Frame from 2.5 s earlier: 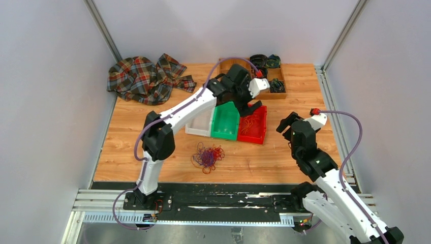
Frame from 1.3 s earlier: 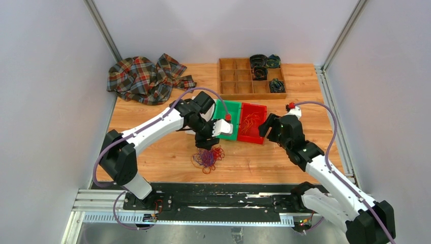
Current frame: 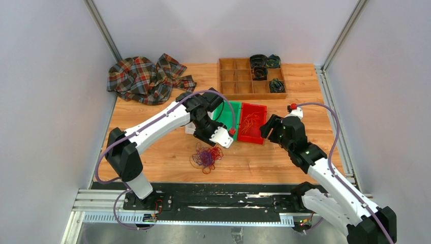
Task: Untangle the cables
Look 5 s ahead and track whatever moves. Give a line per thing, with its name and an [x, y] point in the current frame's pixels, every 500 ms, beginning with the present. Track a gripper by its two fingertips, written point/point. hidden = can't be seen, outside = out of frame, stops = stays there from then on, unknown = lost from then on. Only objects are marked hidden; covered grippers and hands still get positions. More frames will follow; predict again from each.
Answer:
tangled bundle of red and purple cables: [207, 157] [207, 157] [207, 157] [206, 156] [204, 153] [203, 150] [203, 146] [206, 149] [212, 158] stops
orange cable: [208, 157] [208, 157] [208, 157] [207, 155] [203, 149] [200, 145] [199, 142] [202, 139] [207, 128] [192, 100] [173, 79]
robot's left gripper: [213, 135]/[207, 142] [215, 142]/[208, 150] [212, 146]/[210, 149] [211, 142]/[211, 142] [203, 138]/[203, 138] [201, 137]/[201, 137] [203, 136]/[203, 136] [205, 134]/[205, 134] [201, 105]/[201, 105] [173, 47]/[174, 47] [129, 4]/[129, 4]
robot's right gripper: [262, 127]/[273, 130] [262, 127]/[273, 130] [263, 127]/[273, 130] [254, 126]/[268, 128] [221, 135]/[233, 126] [203, 141]/[214, 129] [199, 131]/[212, 121] [197, 131]/[208, 124] [201, 142]/[211, 137] [199, 148]/[208, 142] [193, 150]/[205, 142]

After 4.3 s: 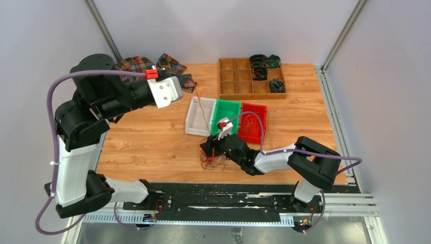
tangled bundle of red and purple cables: [211, 158] [209, 155] [209, 162] [212, 162] [212, 162] [209, 159] [206, 155] [205, 154] [204, 154] [200, 151] [200, 151]
orange cable: [203, 115] [175, 77] [175, 90] [175, 103] [168, 99] [179, 114] [195, 135] [200, 139] [198, 135] [196, 133] [195, 133]
purple cable: [213, 158] [211, 155] [212, 159] [214, 160] [214, 160] [211, 156] [207, 151] [207, 150] [206, 149] [202, 148] [201, 148]
robot's left gripper: [190, 75]/[190, 75] [134, 9]/[134, 9] [147, 35]/[147, 36] [166, 74]/[166, 74] [151, 70]/[151, 70] [162, 104]/[164, 106] [183, 121]/[192, 132] [202, 131]/[206, 139] [202, 127]/[202, 127] [198, 122]/[198, 122] [197, 123]/[197, 123]
robot's right gripper: [200, 145]/[210, 139] [195, 149]/[206, 142] [193, 141]/[206, 131] [195, 135]/[207, 125] [192, 139]/[200, 131] [190, 115]/[190, 115] [188, 114]/[188, 113] [186, 113]/[186, 113] [188, 118]/[197, 110] [205, 143]/[213, 133] [194, 134]/[202, 126]

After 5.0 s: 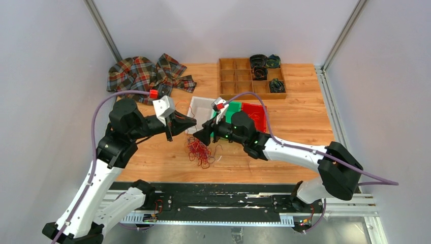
tangled bundle of red and purple cables: [200, 151] [192, 137] [190, 153] stops
orange cable: [195, 133] [189, 128] [171, 108] [200, 113] [221, 115] [242, 118] [252, 120] stops
purple cable: [201, 148] [190, 133] [188, 146] stops
robot's left gripper: [196, 122]/[196, 122] [194, 113]/[194, 113] [177, 87]/[177, 87] [207, 92]/[207, 92] [246, 97]/[246, 97] [265, 99]/[265, 99] [273, 96]/[273, 96] [258, 104]/[258, 105] [253, 111]/[255, 115] [245, 110]/[248, 121] [236, 96]/[241, 110]
robot's right gripper: [194, 134]/[201, 126] [190, 138]/[196, 133] [194, 158]/[202, 150] [223, 121]/[239, 116] [275, 115]/[293, 121] [284, 118]/[301, 125] [286, 117]/[303, 125] [286, 118]/[303, 125] [286, 119]/[303, 126] [282, 112]/[300, 119] [281, 117]/[295, 126]

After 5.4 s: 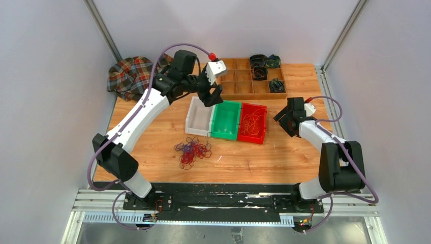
purple cable: [189, 146] [189, 146] [189, 146] [189, 146] [189, 146] [189, 146] [189, 146] [189, 146] [189, 145] [188, 141] [187, 136]
robot's left gripper: [217, 88]/[223, 101] [206, 89]/[212, 101] [202, 91]/[208, 103] [200, 95]/[206, 106] [199, 95]/[205, 106] [195, 94]/[202, 108] [191, 108]/[197, 119] [192, 136]/[194, 144] [193, 141]/[193, 142] [189, 125]/[189, 125] [184, 115]/[184, 115]
robot's right gripper: [277, 120]/[287, 129] [282, 120]/[282, 121] [269, 102]/[269, 102] [250, 115]/[250, 115] [249, 121]/[251, 121] [247, 111]/[262, 112] [245, 119]/[256, 119] [237, 132]/[249, 129] [238, 129]/[247, 127] [213, 131]/[226, 124] [191, 130]/[203, 119]

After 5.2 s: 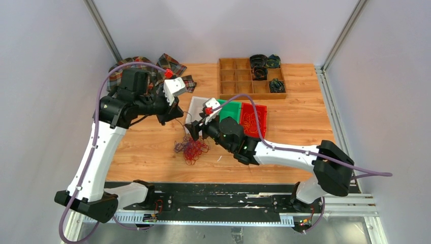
tangled bundle of red and purple cables: [192, 149] [184, 147] [175, 144] [180, 140] [182, 146] stops
purple cable: [187, 133] [184, 123] [182, 113] [177, 113] [178, 108] [178, 103] [169, 107] [185, 102] [197, 102] [205, 99] [213, 96]
robot's left gripper: [183, 114]/[183, 114] [177, 100]/[177, 101] [170, 85]/[170, 85] [170, 88]/[171, 88] [171, 89]/[172, 89] [167, 81]/[167, 81] [161, 63]/[161, 63] [179, 66]/[179, 66] [200, 75]/[200, 75] [213, 68]/[213, 68] [216, 72]/[217, 72]
robot's right gripper: [185, 124]/[198, 114] [179, 122]/[192, 112] [191, 128]/[204, 119] [178, 139]/[188, 126] [166, 129]/[175, 119] [172, 130]/[178, 124] [187, 144]/[193, 139] [206, 130]/[217, 125] [229, 121]/[240, 119] [234, 121]/[245, 120] [238, 121]/[249, 121]

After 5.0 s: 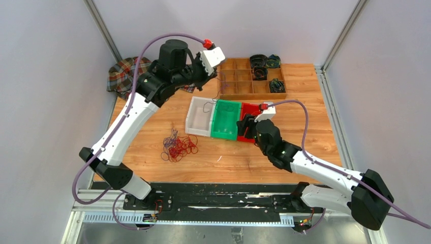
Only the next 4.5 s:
purple cable: [214, 96] [222, 103] [228, 110] [228, 112] stops
robot's left gripper: [217, 74]/[217, 74] [228, 85]/[228, 85] [231, 90]/[231, 90] [226, 101]/[227, 102] [219, 99]/[226, 115] [179, 98]/[189, 115] [173, 129]/[178, 143] [179, 131]/[180, 139] [179, 134]/[179, 134] [176, 120]/[176, 120]
robot's right gripper: [238, 121]/[249, 121] [244, 122]/[255, 122] [250, 122]/[261, 123] [252, 121]/[263, 122] [252, 122]/[263, 123] [249, 120]/[261, 120] [237, 125]/[248, 124] [235, 128]/[245, 126] [233, 127]/[243, 125] [203, 132]/[216, 123]

